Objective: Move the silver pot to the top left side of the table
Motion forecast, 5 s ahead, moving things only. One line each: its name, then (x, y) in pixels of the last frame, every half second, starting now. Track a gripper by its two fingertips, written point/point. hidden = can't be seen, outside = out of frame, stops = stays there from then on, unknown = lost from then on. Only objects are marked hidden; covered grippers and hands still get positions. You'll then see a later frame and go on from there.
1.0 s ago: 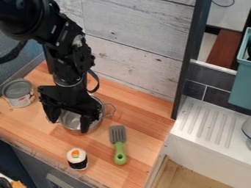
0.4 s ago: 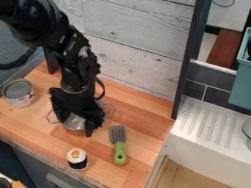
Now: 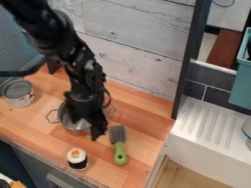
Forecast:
silver pot: (81, 114) (79, 114) (76, 115) (72, 112) (60, 98) (50, 81) (52, 78) (57, 79) (62, 81) stops
black robot gripper: (74, 122)/(94, 140) (78, 125)/(92, 138) (83, 128)/(91, 135) (84, 127)/(87, 130) (73, 111)/(76, 113) (64, 94)/(66, 96) (65, 89)/(68, 91) (69, 90)/(71, 92) (72, 91)/(79, 97) (67, 88)/(82, 103) (65, 84)/(81, 100)

